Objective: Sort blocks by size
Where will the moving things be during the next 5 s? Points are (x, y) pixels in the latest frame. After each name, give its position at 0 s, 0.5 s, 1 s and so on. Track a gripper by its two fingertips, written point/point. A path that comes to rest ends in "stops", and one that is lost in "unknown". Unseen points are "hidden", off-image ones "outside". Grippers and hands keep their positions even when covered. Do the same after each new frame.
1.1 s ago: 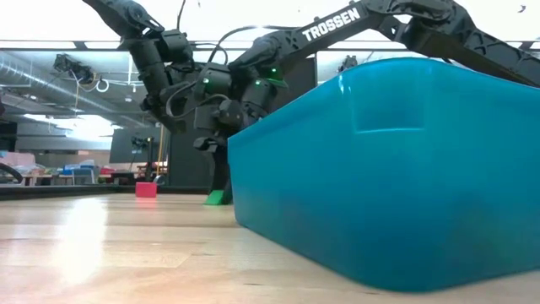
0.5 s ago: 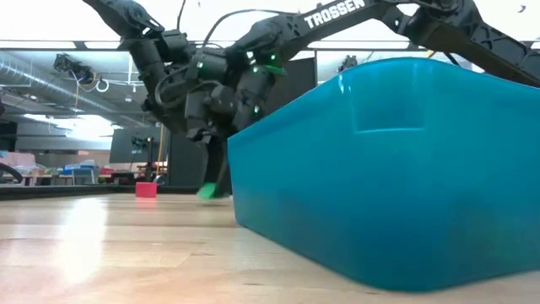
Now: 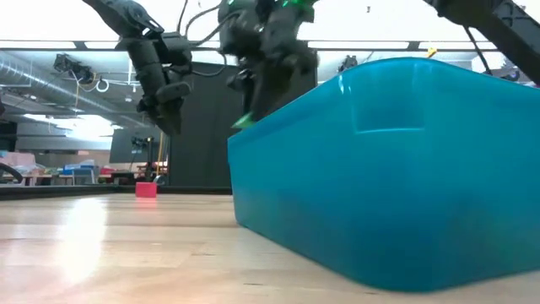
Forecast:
red block: (146, 190) (146, 190) (146, 190) (146, 190) (146, 190) (161, 173) (199, 131) (237, 89) (280, 82) hidden hidden
left gripper: (170, 136)/(179, 133) (163, 147)/(172, 143) (156, 158)/(165, 153) (148, 170)/(159, 162) (143, 181)/(157, 174) (158, 170)/(169, 163) (202, 127)/(202, 117) (246, 84)/(236, 70) (297, 70)/(282, 71) (324, 30)/(329, 75) (252, 34)/(260, 56)
right gripper: (254, 123)/(245, 118) (316, 135)/(305, 131) (378, 146)/(366, 143) (440, 157)/(427, 155) (430, 147)/(410, 144) (417, 127)/(395, 123) (399, 95)/(382, 87) (382, 63)/(370, 52) (372, 51)/(360, 38) (370, 43)/(360, 31) (387, 54)/(384, 43)

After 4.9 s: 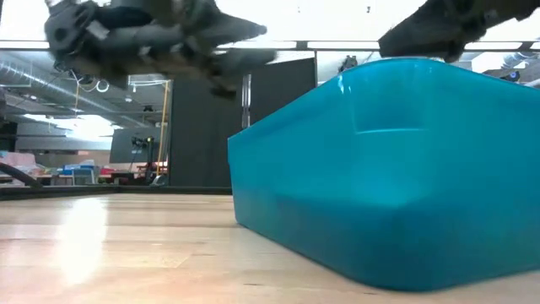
left gripper: (267, 30)/(277, 55) (192, 54)/(191, 58) (177, 66)/(176, 70) (163, 78)/(162, 82) (151, 80)/(150, 85) (142, 68)/(141, 73) (144, 76)/(143, 80) stops
right gripper: (381, 55)/(378, 42) (409, 49)/(409, 44) (424, 55)/(424, 51) (438, 61)/(438, 58) (451, 69)/(450, 66) (459, 79)/(458, 75) stops

